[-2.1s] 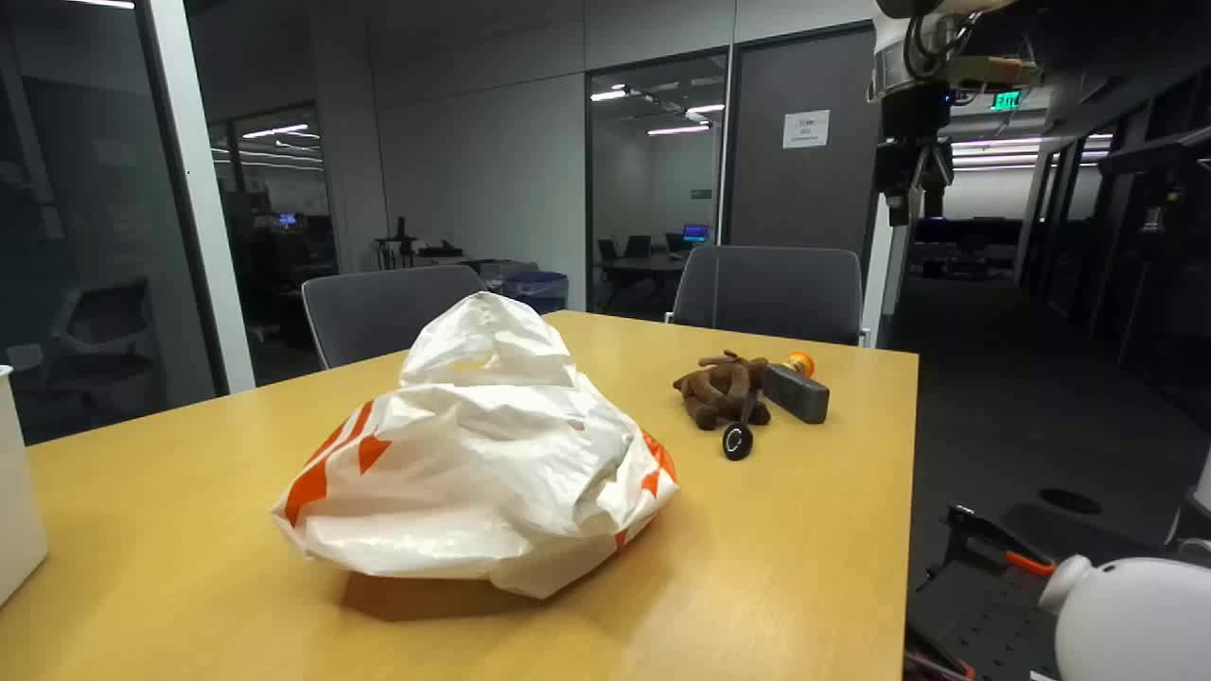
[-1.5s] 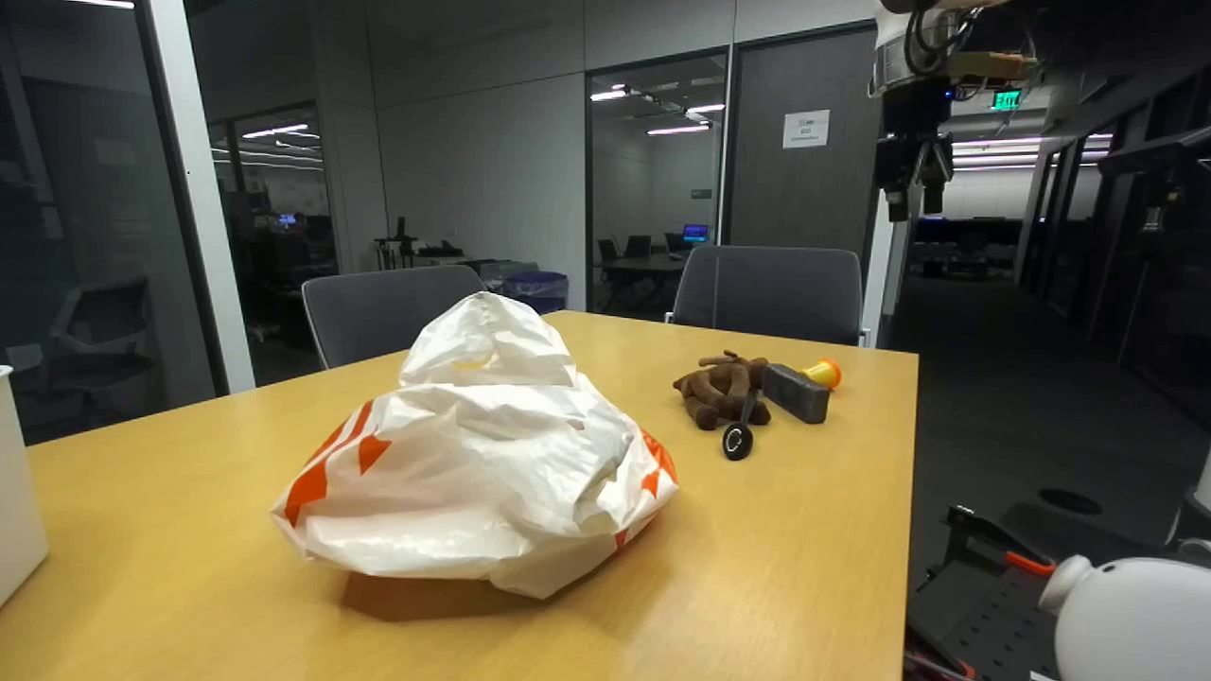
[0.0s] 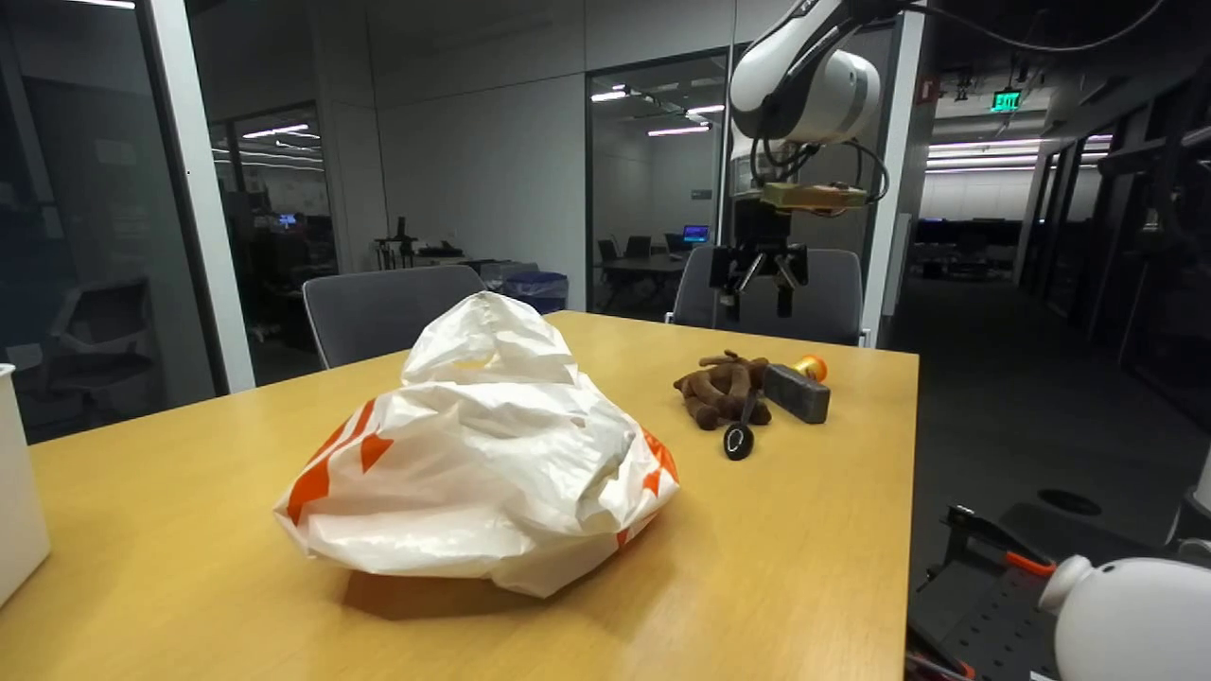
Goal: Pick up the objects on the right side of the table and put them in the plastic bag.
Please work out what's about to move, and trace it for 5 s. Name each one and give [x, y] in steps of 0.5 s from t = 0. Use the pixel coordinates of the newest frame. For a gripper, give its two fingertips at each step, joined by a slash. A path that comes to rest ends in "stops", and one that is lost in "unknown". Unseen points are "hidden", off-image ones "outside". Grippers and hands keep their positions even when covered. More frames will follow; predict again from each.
black spoon: [744, 416] [744, 416] [744, 416] [745, 418] [751, 420] [770, 419] [789, 419] [800, 401] [793, 352] [760, 343] [723, 348]
gripper: [784, 316]/[736, 322] [778, 330]/[729, 337] [770, 367]/[715, 364] [787, 409]/[726, 407] [783, 411]/[722, 409] [779, 420]/[735, 419] [775, 430]/[766, 431] [806, 418]/[801, 419] [776, 362]/[772, 364] [734, 352]/[731, 354] [695, 360]/[694, 362]

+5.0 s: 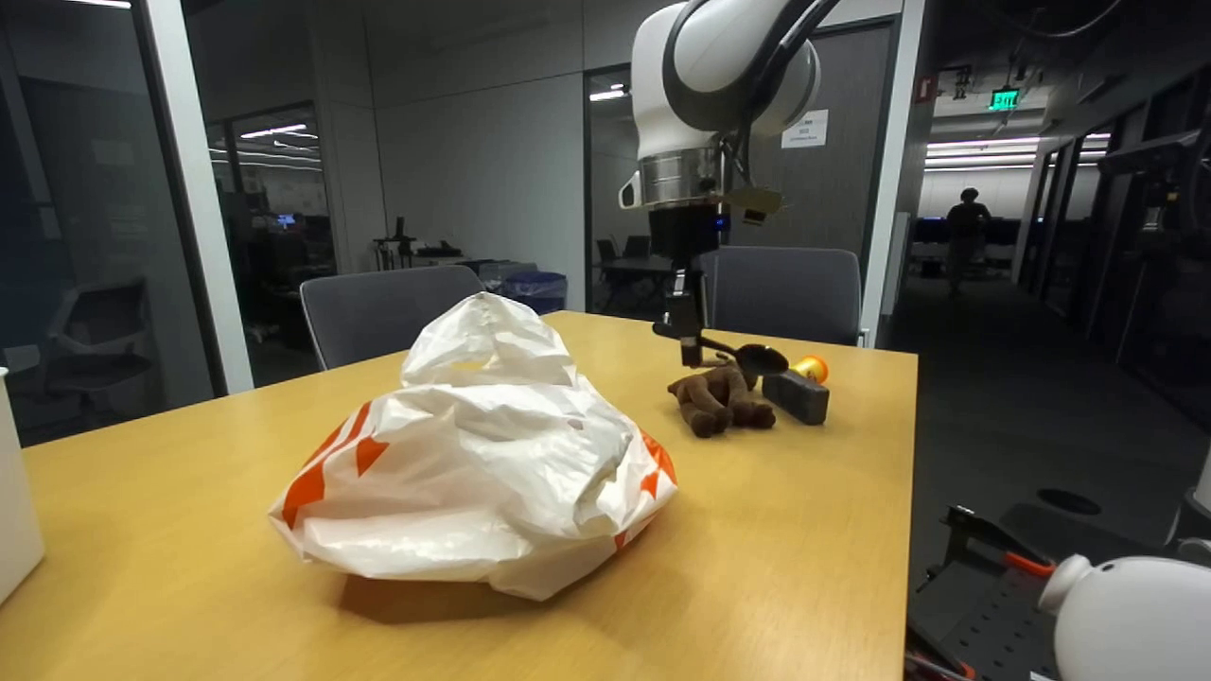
black spoon: [723, 348] [631, 387] [585, 373] [547, 380] hidden hidden hidden hidden hidden hidden hidden
gripper: [695, 360]/[694, 362] [595, 412]/[596, 415] [560, 387]/[562, 391] [508, 395]/[510, 400] [483, 409]/[488, 422] [532, 345]/[540, 388] [590, 191]/[576, 228] [619, 187]/[604, 224] [666, 190]/[644, 223] [711, 225]/[682, 249] [729, 266]/[697, 285]

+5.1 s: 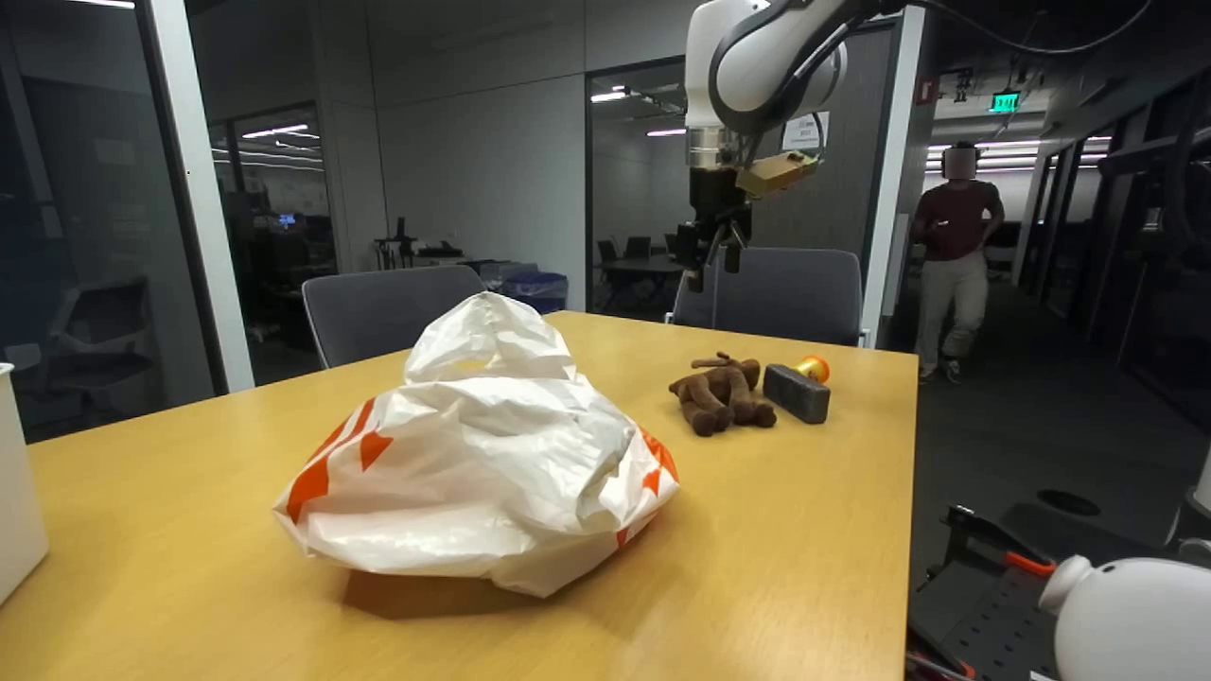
brown plush toy: [721, 395] [721, 395] [721, 395] [721, 397] [724, 398] [728, 394] [727, 386] [688, 345] [634, 324] [588, 316] [558, 339]
gripper: [730, 270]/[698, 290] [721, 278]/[690, 299] [736, 317]/[704, 333] [757, 359]/[727, 373] [751, 374]/[724, 386] [742, 381]/[731, 385] [736, 374]/[734, 374] [700, 328]/[698, 329] [638, 292]/[637, 293] [592, 283]/[591, 286] [558, 306]/[558, 308]

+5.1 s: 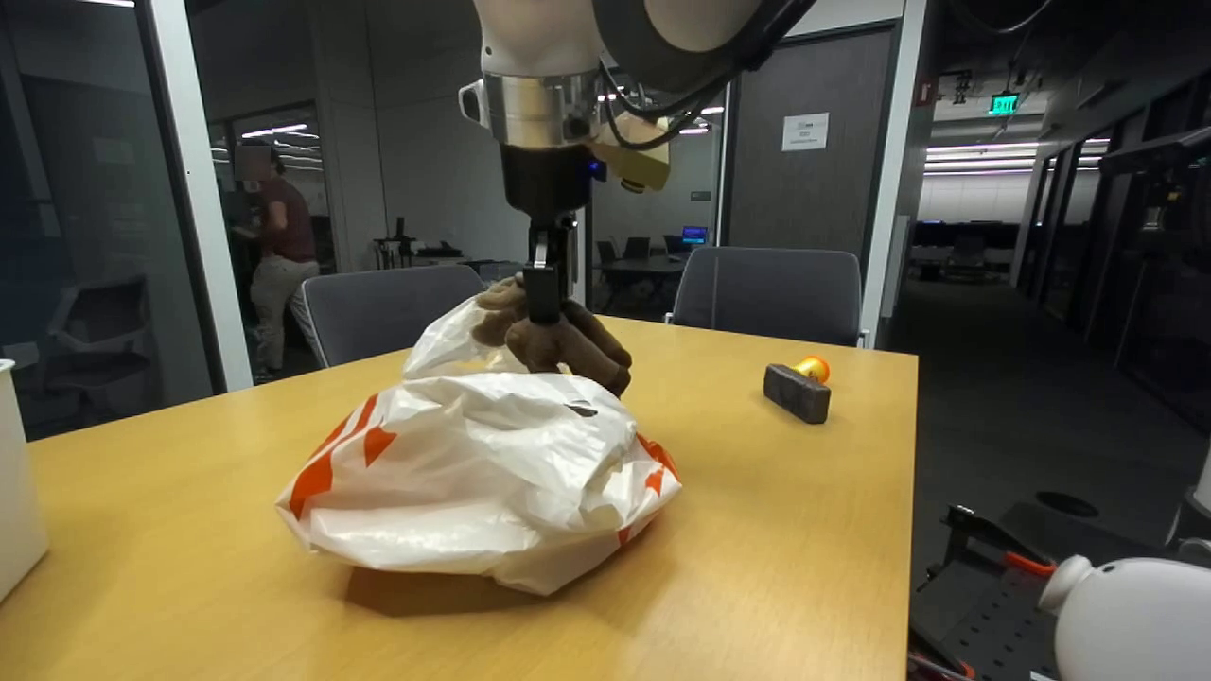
brown plush toy: [554, 342] [534, 408] [528, 439] stops
gripper: [557, 315]/[556, 317] [534, 384]/[534, 386] [529, 410]/[525, 427] [558, 321]/[535, 360] [643, 163]/[603, 190] [776, 152]/[728, 166] [822, 255]/[777, 265] [821, 329]/[781, 340] [821, 368]/[782, 376] [810, 383]/[790, 387] [795, 371]/[781, 373]

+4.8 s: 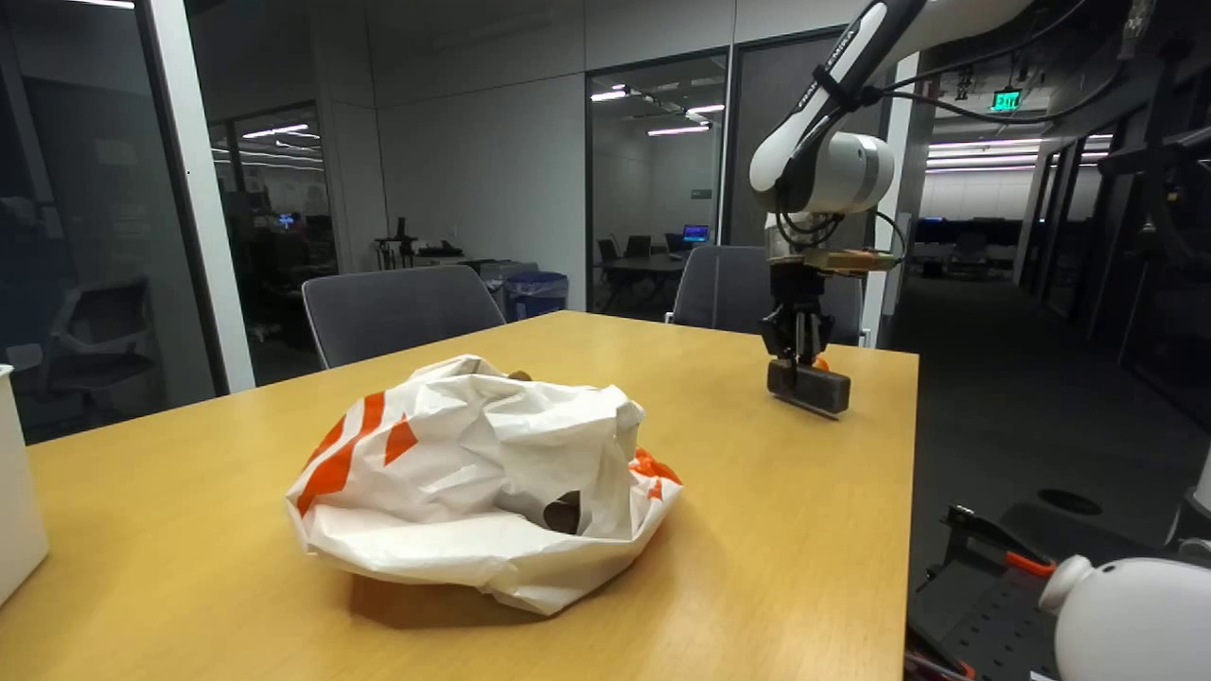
brown plush toy: [528, 439] [528, 439] [528, 439] [528, 439] [528, 439] [528, 439] [514, 441] [505, 441] stops
dark grey eraser block: [808, 386] [759, 374] [710, 362] [665, 365] [627, 398] [589, 431] [574, 449] [566, 460] [566, 462] hidden [562, 463]
gripper: [806, 380]/[793, 382] [760, 352]/[748, 356] [697, 358]/[690, 367] [646, 347]/[644, 360] [577, 351]/[575, 360] [559, 413]/[558, 421] [528, 487]/[525, 502] [549, 429]/[542, 466] [575, 283]/[542, 296] [653, 174]/[614, 175] [761, 181]/[716, 180]

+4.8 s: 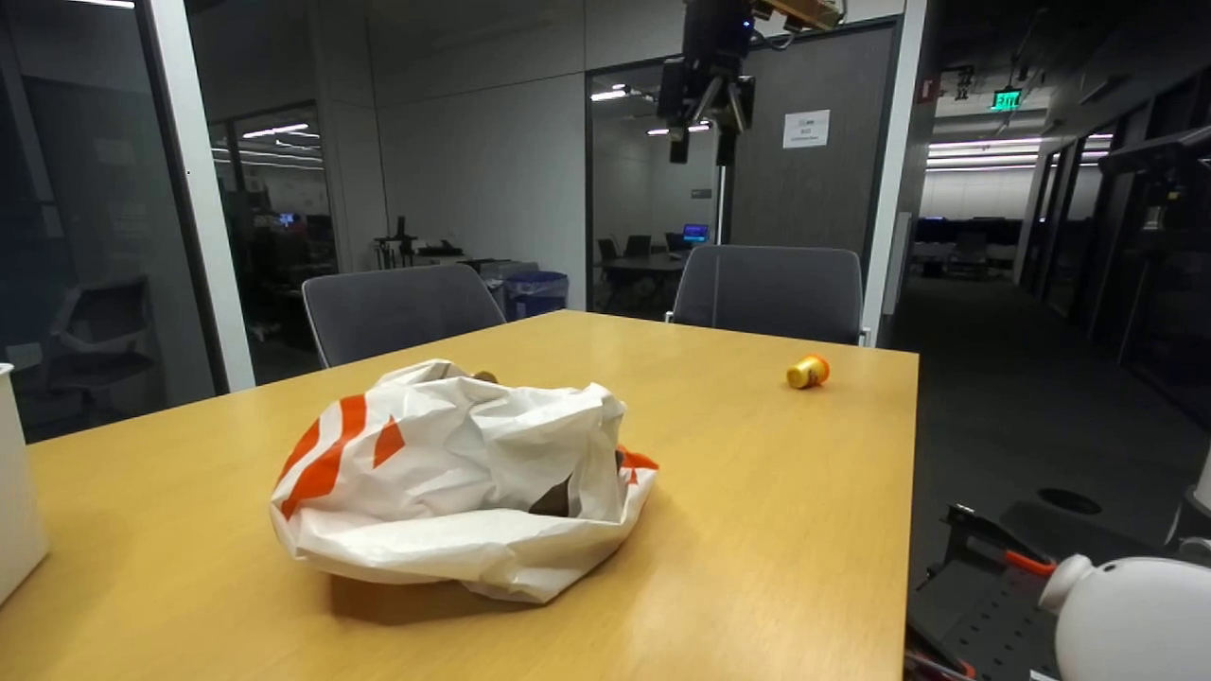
small yellow and orange bottle: [808, 373] [808, 373] [808, 373] [808, 373] [808, 373] [808, 373] [808, 373] [805, 372] [799, 370] [790, 370] [781, 369]
gripper: [725, 166]/[683, 165] [795, 220]/[747, 220] [828, 283]/[780, 284] [839, 319]/[792, 324] [847, 335]/[803, 344] [845, 346]/[803, 354] [839, 354]/[800, 362] [828, 362]/[793, 370] [819, 370]/[798, 375] [814, 371]/[802, 373] [818, 362]/[786, 368]

